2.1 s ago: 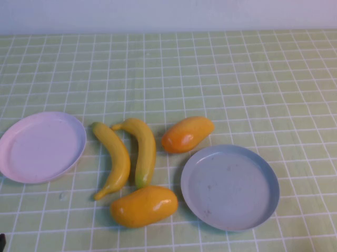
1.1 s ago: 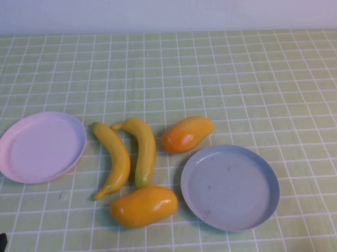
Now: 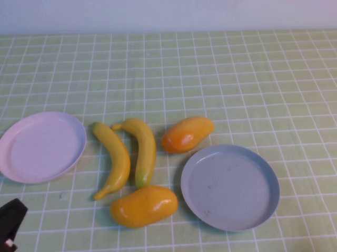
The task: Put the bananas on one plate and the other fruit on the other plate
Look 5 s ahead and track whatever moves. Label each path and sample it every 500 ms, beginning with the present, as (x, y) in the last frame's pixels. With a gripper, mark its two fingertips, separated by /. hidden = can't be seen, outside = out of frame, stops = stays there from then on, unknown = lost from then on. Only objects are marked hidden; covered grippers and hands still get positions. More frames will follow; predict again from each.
yellow-orange mango: (144, 206) (144, 206) (144, 206) (144, 206) (144, 207) (144, 210) (144, 214) (101, 187) (57, 160) (34, 146) (37, 151)
robot's left gripper: (17, 207)/(17, 207) (72, 185)/(73, 185) (133, 206)/(133, 206) (144, 189)/(156, 228) (150, 191)/(161, 228) (150, 194)/(160, 230) (149, 200)/(157, 230) (142, 176)/(154, 206) (37, 131)/(63, 145) (29, 136)/(55, 143) (28, 110)/(62, 113)

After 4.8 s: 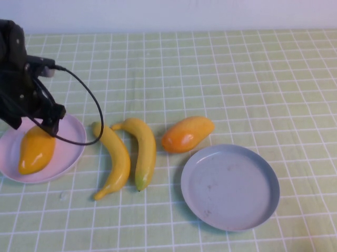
yellow-orange mango: (37, 150) (37, 152) (39, 151) (39, 150) (39, 150) (39, 150) (39, 150) (39, 150) (39, 150) (35, 155) (34, 157)
red-orange mango: (187, 134) (187, 134) (187, 134) (185, 131) (184, 122) (129, 82) (59, 86) (58, 116) (53, 116) (45, 122) (37, 118)
robot's left gripper: (21, 127)/(53, 134) (109, 93)/(138, 106) (181, 107)/(199, 132) (175, 117)/(191, 140) (174, 119)/(189, 138) (110, 73)/(127, 95) (48, 84)/(54, 108) (58, 112)/(58, 134) (45, 113)/(50, 133) (40, 112)/(52, 131) (32, 87)/(41, 100)

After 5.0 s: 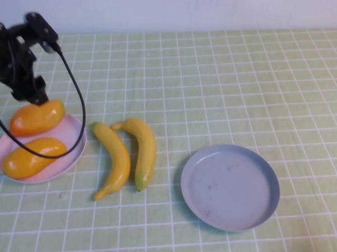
robot's left gripper: (32, 87)/(41, 100) outside outside outside outside outside outside stops
robot's right gripper: outside outside outside outside outside outside outside outside outside outside (322, 188)/(322, 188)

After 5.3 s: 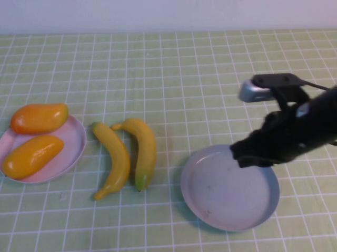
yellow banana: (144, 150) (144, 150) (148, 148) (153, 147) (185, 128) (230, 159) (261, 181) (254, 182) (247, 182) stops
yellow banana: (117, 160) (117, 160) (117, 160) (117, 160) (117, 160) (117, 160) (117, 160) (117, 160) (117, 160) (118, 159) (143, 147)
robot's right gripper: (243, 163)/(243, 163) (145, 146)/(159, 141) (137, 137)/(154, 133) (144, 142)/(158, 137) (172, 119)/(188, 112) (242, 168)/(259, 163) (246, 171)/(265, 167) (224, 160)/(249, 154) (137, 145)/(158, 136) (109, 158)/(129, 149) (120, 159)/(134, 152)

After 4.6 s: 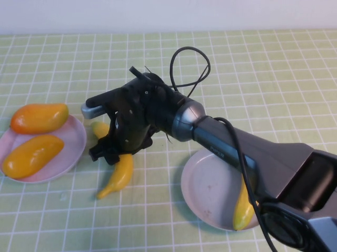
yellow banana: (119, 159) (152, 143) (205, 150) (225, 178) (223, 182) stops
robot's right gripper: (111, 160)/(130, 152) (118, 141)/(133, 134) (204, 153)/(222, 149) (218, 179)/(236, 177) (217, 181)/(239, 178) (229, 163)/(232, 162) (306, 194)/(306, 194) (325, 220)/(325, 220) outside outside outside

